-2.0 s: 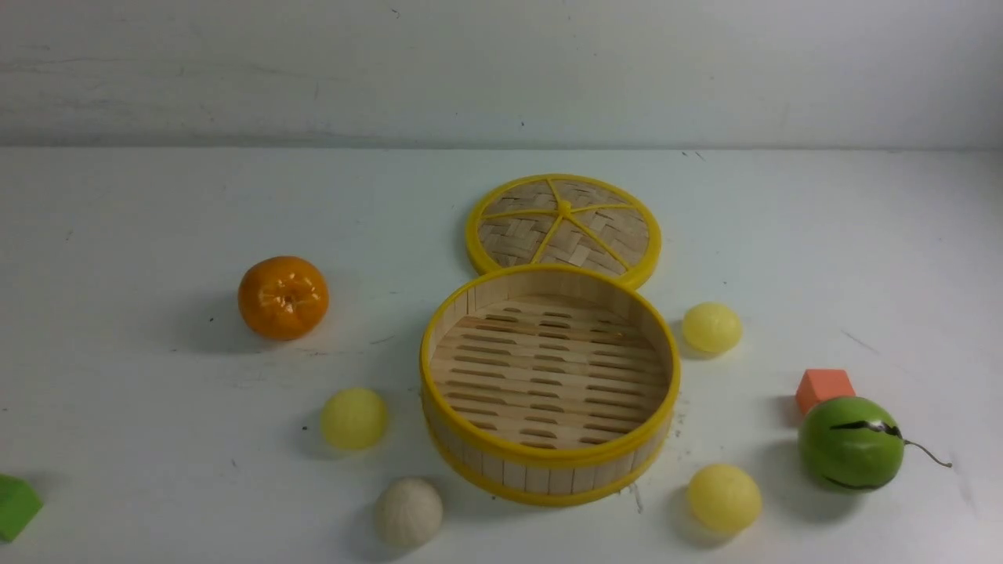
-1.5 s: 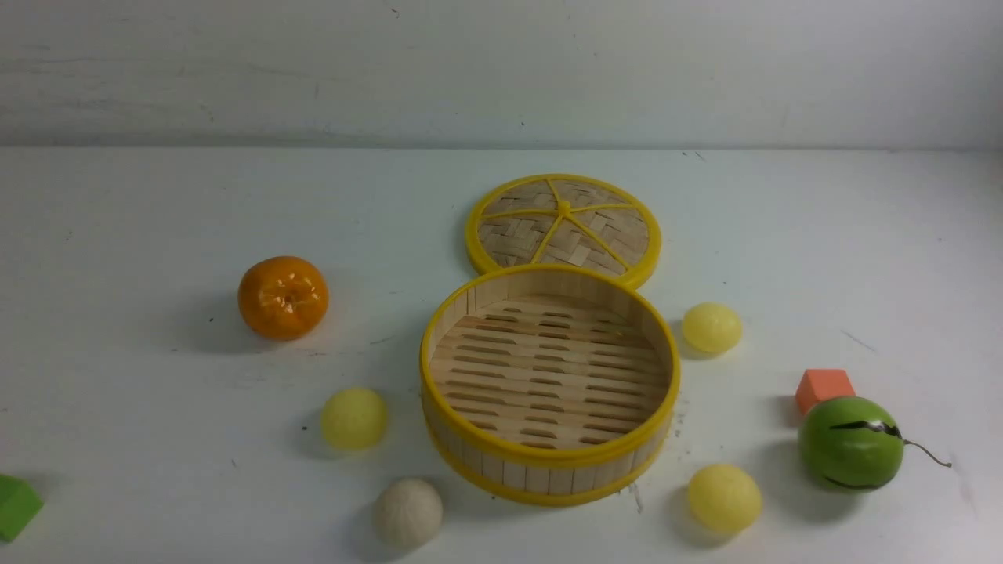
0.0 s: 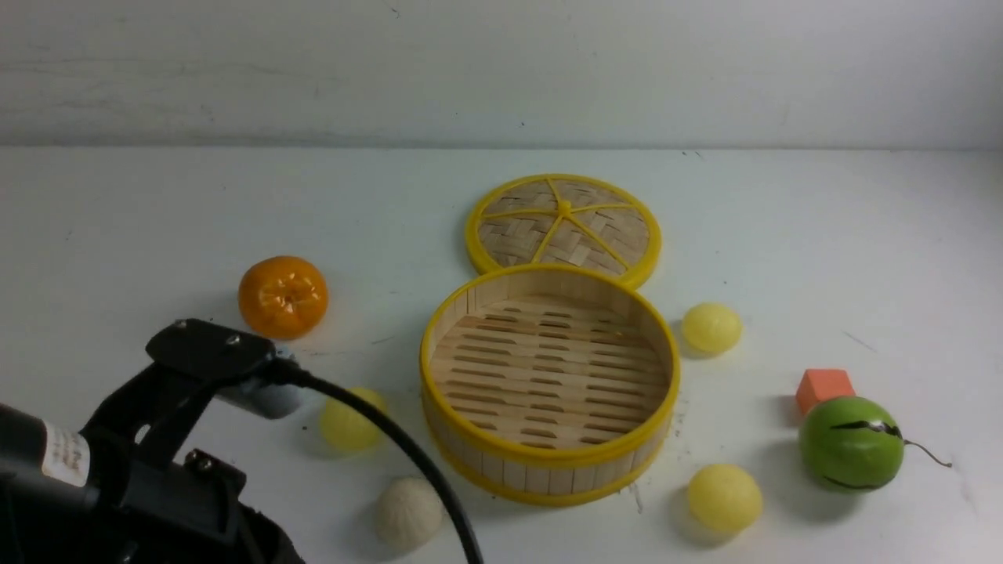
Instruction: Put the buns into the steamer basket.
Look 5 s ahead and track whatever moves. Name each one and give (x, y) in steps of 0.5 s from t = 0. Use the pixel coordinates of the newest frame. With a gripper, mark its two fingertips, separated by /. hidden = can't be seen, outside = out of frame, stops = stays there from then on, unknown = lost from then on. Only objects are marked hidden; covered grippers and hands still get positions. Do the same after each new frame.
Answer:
yellow bun: (354, 418) (354, 418) (354, 418) (354, 418) (354, 418) (355, 418) (349, 412) (394, 343) (475, 349) (489, 360) (491, 360)
robot's left gripper: outside (361, 469)/(361, 469) (362, 384)/(373, 389) (361, 377)/(389, 388) (360, 397)/(386, 409) (367, 394)/(393, 406) (376, 398)/(385, 402) (388, 305)/(388, 305) (521, 328)/(521, 329) (505, 324)/(535, 342) (478, 236)/(499, 242)

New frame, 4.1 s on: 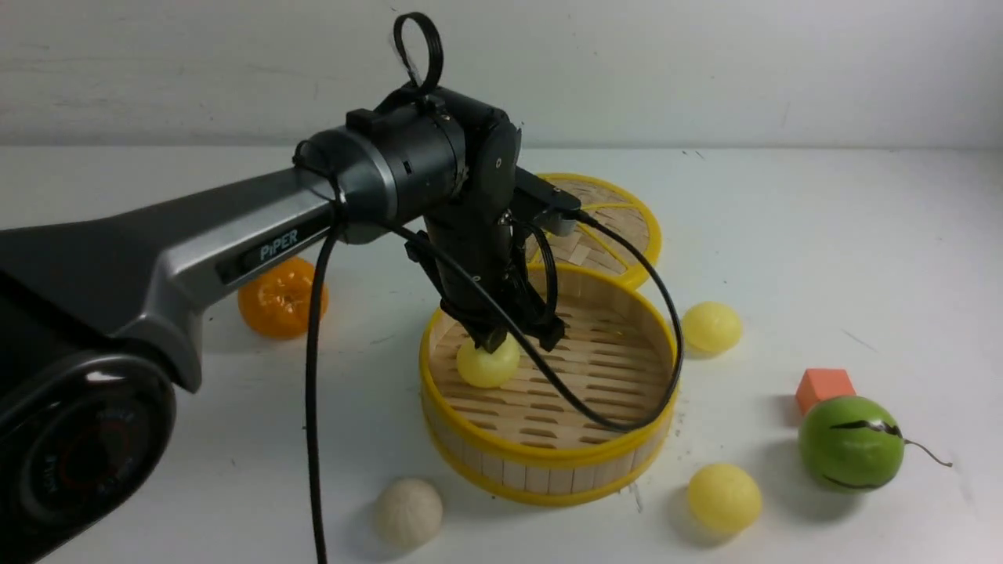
white bun: (409, 512) (409, 512) (409, 512) (409, 512) (409, 512) (409, 512) (409, 512) (409, 519) (404, 525) (407, 404) (541, 329)
robot's left gripper: (517, 337)/(517, 337) (499, 320)/(538, 343) (473, 265)/(474, 265) (389, 485)/(403, 491) (418, 494)/(449, 512) (416, 500)/(443, 516) (420, 472)/(446, 489) (422, 488)/(448, 505) (418, 502)/(432, 511) (415, 400)/(416, 400) (562, 311)/(562, 311)

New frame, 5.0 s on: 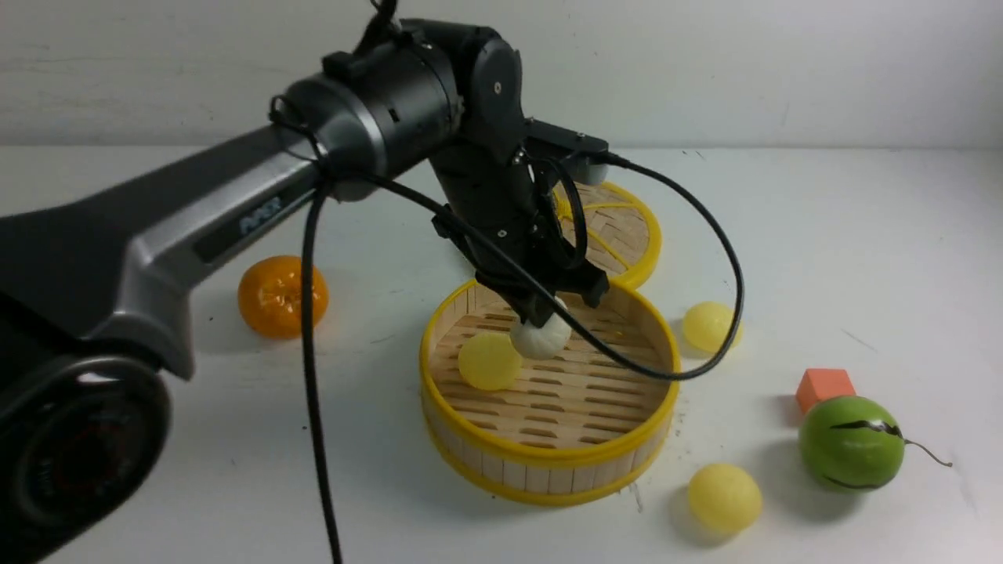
white bun: (541, 329) (543, 319) (545, 313) stops
robot's left gripper: (562, 311)/(562, 311) (568, 295)/(569, 295) (552, 280)/(591, 303) (509, 24)/(513, 25) (268, 286)/(268, 286) (177, 512)/(177, 512) (178, 514)/(178, 514) (187, 535)/(188, 535) stops
robot's right gripper: outside outside outside outside (839, 496)/(871, 481) (741, 505)/(770, 493) (704, 463)/(736, 454) (705, 473)/(738, 463) (719, 483)/(737, 477) (708, 485)/(748, 474) (721, 488)/(760, 479)

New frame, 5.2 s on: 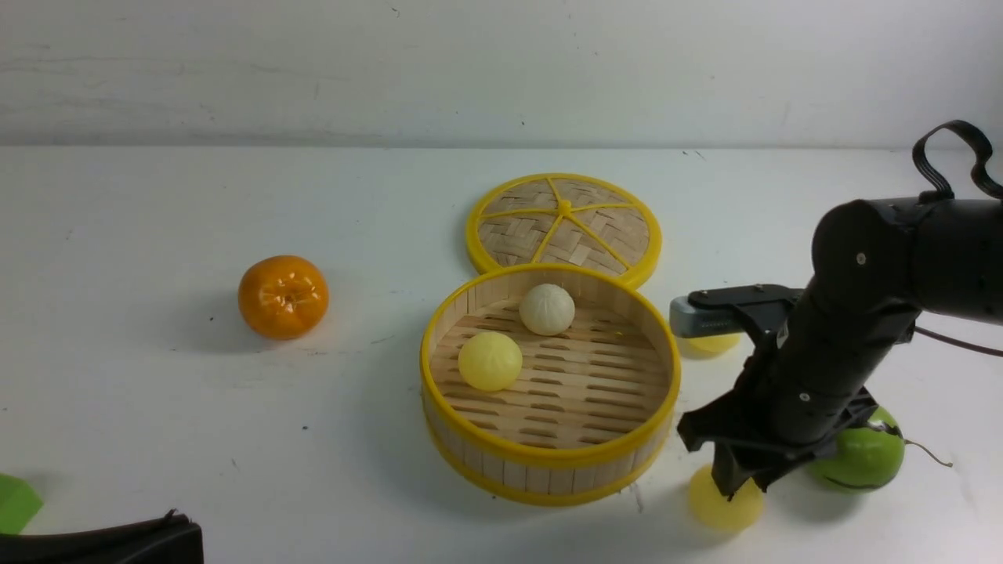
yellow bun: (726, 495) (722, 497) (726, 500) (670, 449) (615, 399) (590, 369) stops
robot's left gripper: (187, 534)/(187, 535) (187, 534)/(187, 534) (187, 534)/(187, 534) (187, 533)/(187, 533) (178, 501)/(179, 502) (174, 487)/(176, 489) (173, 486)/(176, 489) (173, 487)/(177, 491) (185, 533)/(189, 536) stops
robot's right gripper: (718, 490)/(751, 482) (713, 490)/(744, 483) (731, 494)/(734, 493) (749, 414)/(752, 413) (590, 343)/(592, 342) (570, 366)/(609, 354) (725, 295)/(772, 279) (707, 303)/(747, 299) (693, 316)/(729, 313) (701, 320)/(724, 318) (709, 328)/(718, 327)

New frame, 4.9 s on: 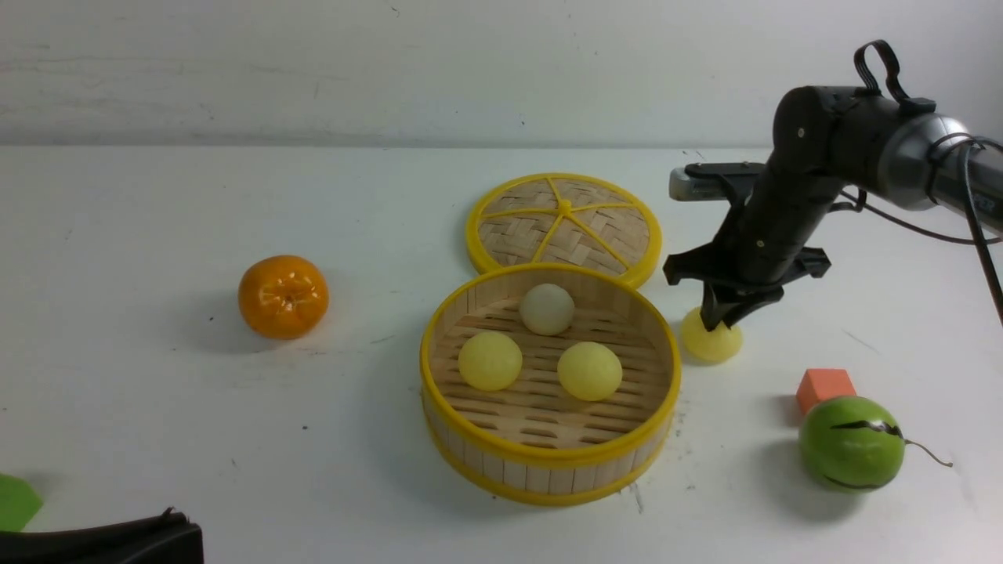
yellow bun: (712, 334) (710, 332) (702, 259) (614, 324) (529, 406) (531, 413) (530, 410) stops
robot's left gripper: (184, 531)/(190, 537) (184, 531)/(190, 537) (181, 520)/(188, 526) (175, 505)/(183, 511) (175, 504)/(184, 512) (175, 504)/(184, 512) (174, 503)/(184, 512) outside outside stops
robot's right gripper: (706, 328)/(720, 326) (712, 324)/(714, 324) (730, 255)/(733, 254) (547, 376)/(549, 375) (517, 394)/(520, 392) (519, 404)/(531, 399) (533, 367)/(578, 348) (817, 403)/(818, 402) outside outside outside

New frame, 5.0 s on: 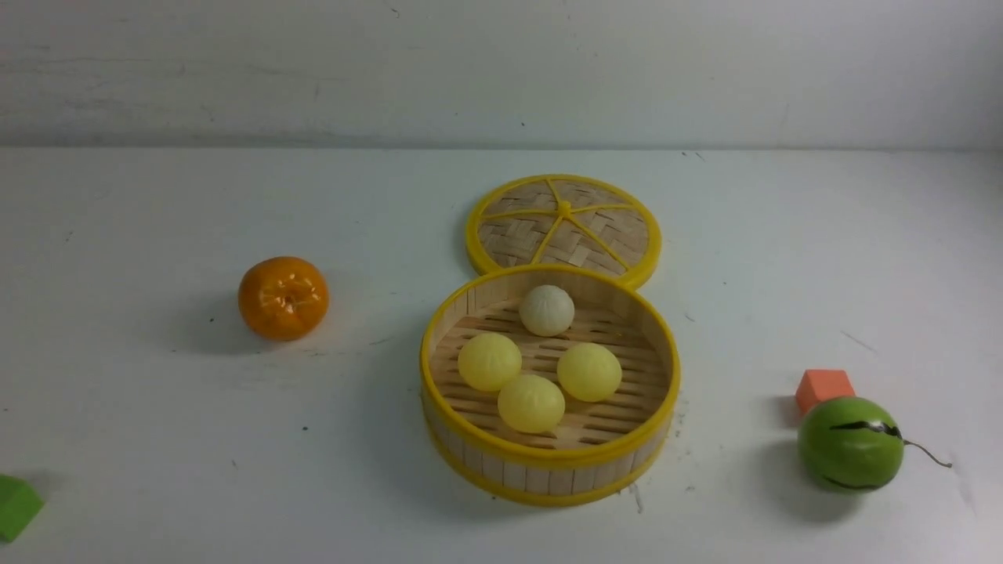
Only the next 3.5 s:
robot's left gripper: outside outside outside (15, 551)/(15, 551) outside stops

